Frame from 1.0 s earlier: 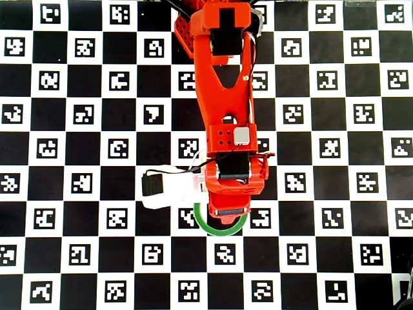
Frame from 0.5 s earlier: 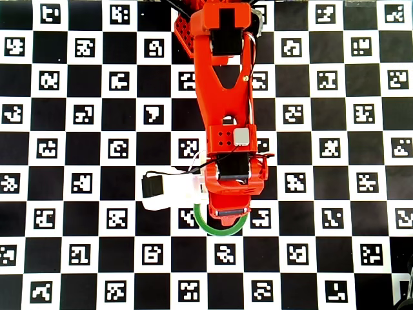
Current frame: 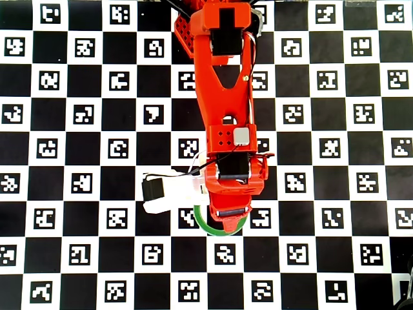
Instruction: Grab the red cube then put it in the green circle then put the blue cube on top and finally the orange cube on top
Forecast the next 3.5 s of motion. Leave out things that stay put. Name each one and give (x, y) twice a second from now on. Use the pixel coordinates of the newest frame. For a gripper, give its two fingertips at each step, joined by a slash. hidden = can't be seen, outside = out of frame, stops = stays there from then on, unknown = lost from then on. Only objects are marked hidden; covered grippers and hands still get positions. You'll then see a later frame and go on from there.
red robot gripper: (230, 231)/(226, 196) (231, 231)/(227, 194) (234, 185)/(229, 156) (215, 121)/(210, 117) (208, 116)/(203, 114) stops

